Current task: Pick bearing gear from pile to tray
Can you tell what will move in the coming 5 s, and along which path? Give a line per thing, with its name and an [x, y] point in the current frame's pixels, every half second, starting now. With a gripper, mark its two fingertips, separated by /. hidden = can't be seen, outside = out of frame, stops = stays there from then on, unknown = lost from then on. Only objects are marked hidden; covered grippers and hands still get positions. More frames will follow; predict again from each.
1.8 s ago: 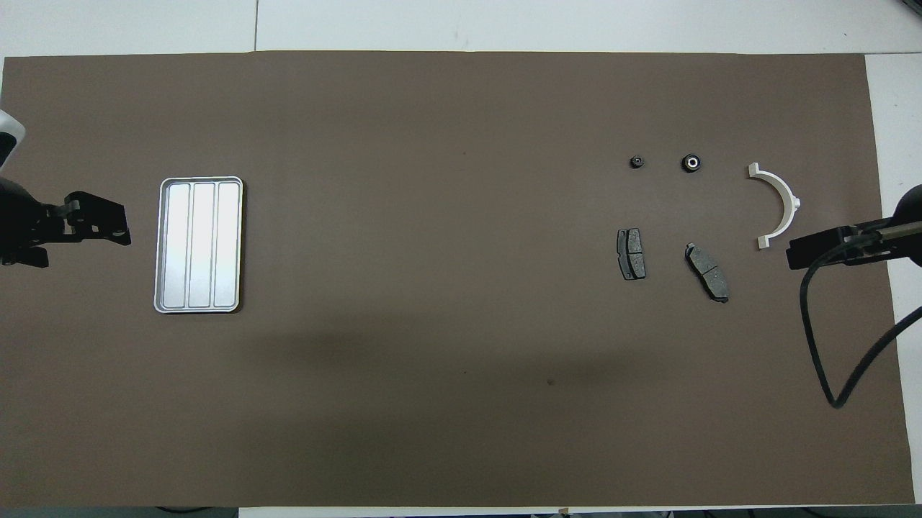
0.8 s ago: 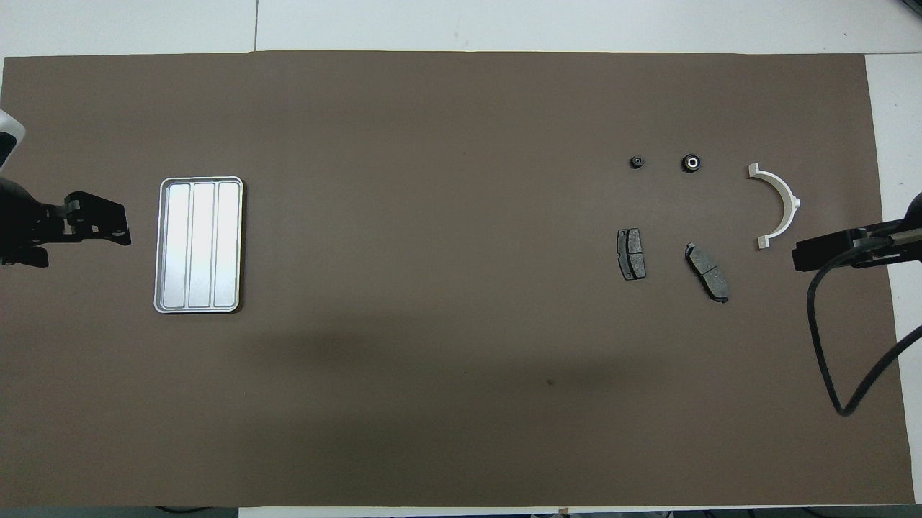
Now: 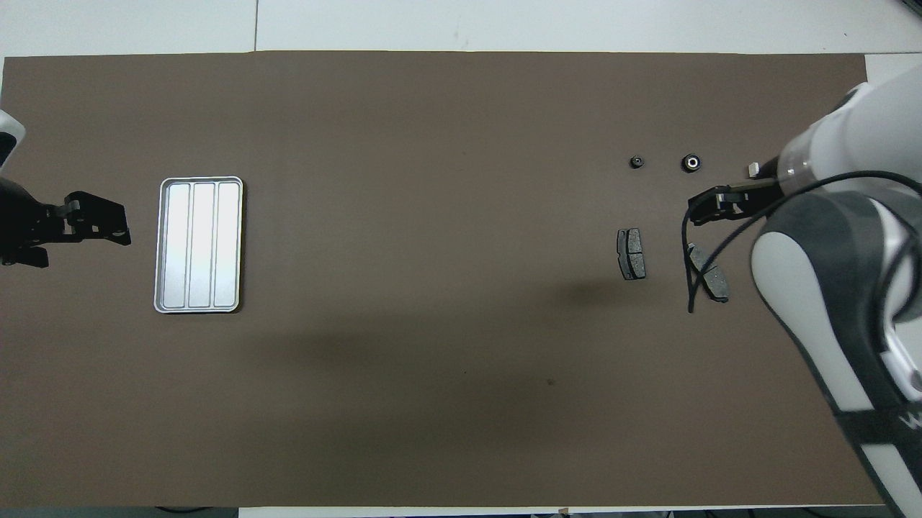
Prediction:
robot's right gripper: [755, 211]/[690, 215] [693, 181]/[639, 180] [669, 160]/[618, 159] [659, 152]/[614, 148] [657, 162]/[618, 155] [658, 167]/[619, 159] [647, 165]/[627, 161] [643, 165]/[631, 163] [638, 182]/[624, 179] [448, 247]/[436, 239] [386, 273]/[376, 264]

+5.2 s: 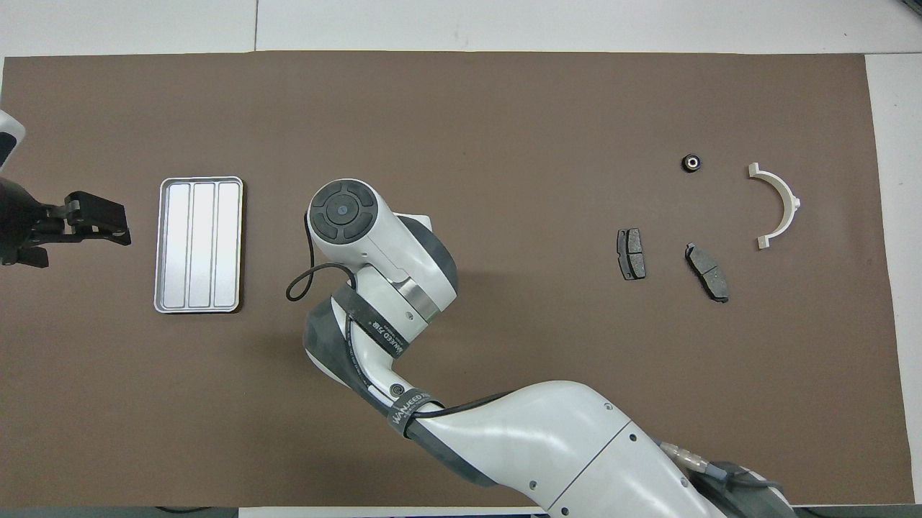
small black bearing gear: hidden hidden [386, 263] [386, 263] [386, 263] hidden hidden hidden [171, 270] [185, 282] [198, 286]
robot's left gripper: [120, 235]/[41, 257] [121, 232]/[42, 254] [215, 202]/[153, 234] [391, 215]/[346, 241] [398, 231]/[354, 255] [406, 247]/[366, 269] [397, 255]/[381, 265] [335, 249]/[323, 254] [189, 263]/[176, 265] [195, 281]/[182, 283] [204, 283]/[189, 287]
robot's right gripper: [388, 270]/[378, 262] [395, 271]/[378, 257] [522, 207]/[471, 182] [701, 138]/[646, 139] [726, 153]/[675, 157] [719, 153]/[670, 157] [715, 156]/[668, 159] [712, 159]/[673, 163] [705, 159]/[676, 161] [697, 167]/[679, 169] [522, 208]/[501, 201]

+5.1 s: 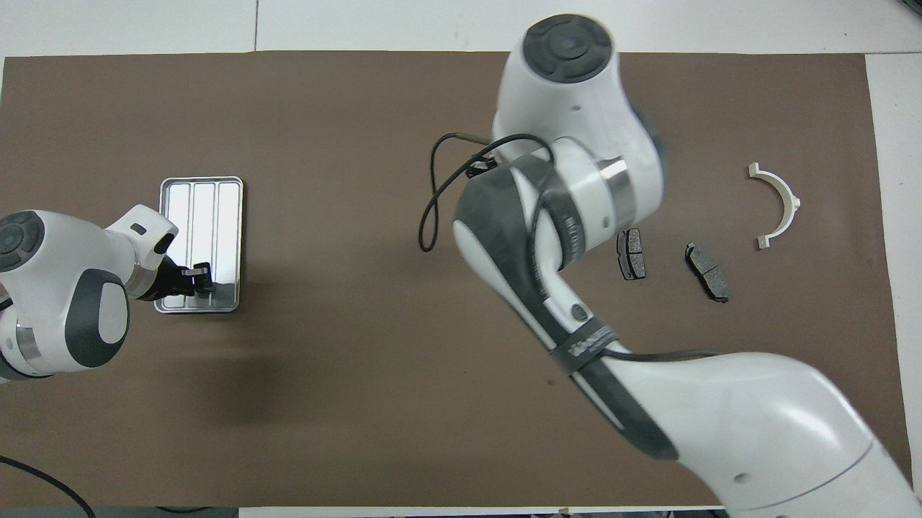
larger black bearing gear with silver centre: hidden hidden hidden hidden [409, 250] [409, 250] hidden hidden [184, 227] [189, 227] [196, 229]
robot's left gripper: [207, 282]/[185, 287] [212, 266]/[161, 278] [248, 249]/[198, 266] [308, 249]/[259, 270] [415, 219]/[373, 246] [419, 226]/[381, 250] [421, 236]/[390, 257] [396, 232]/[381, 242] [200, 216]/[181, 222] [193, 218]/[175, 222] [205, 225]/[187, 229]
robot's right gripper: [485, 222]/[465, 213] [419, 251]/[403, 242] [421, 251]/[403, 241] [491, 204]/[445, 179] [602, 156]/[545, 141] [665, 140]/[607, 130] [706, 133]/[645, 134] [810, 172]/[735, 178] [862, 219]/[777, 225] [866, 230]/[782, 234] [863, 232]/[780, 236]

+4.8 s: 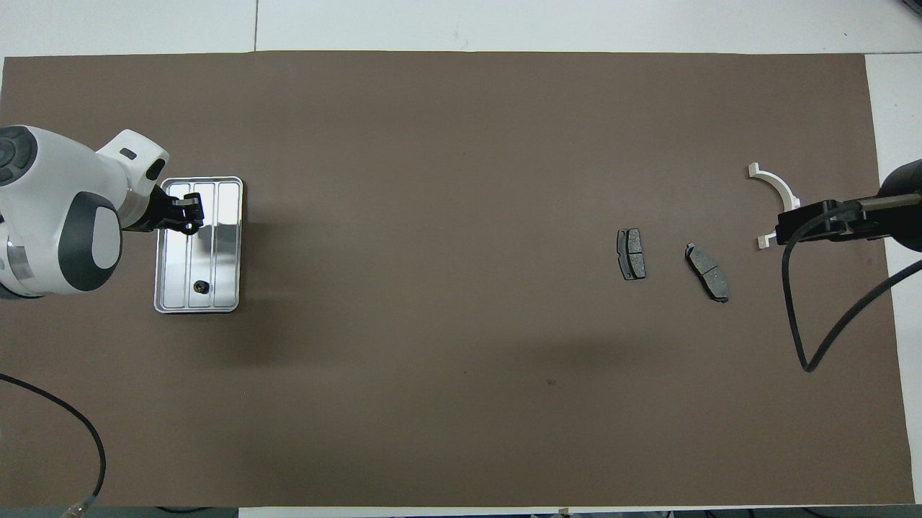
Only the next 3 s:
robot's left gripper: [199, 218]/[181, 222] [208, 224]/[185, 230] [160, 210]/[102, 226] [92, 226]/[18, 246] [129, 225]/[57, 242] [125, 239]/[51, 255] [125, 247]/[49, 263]

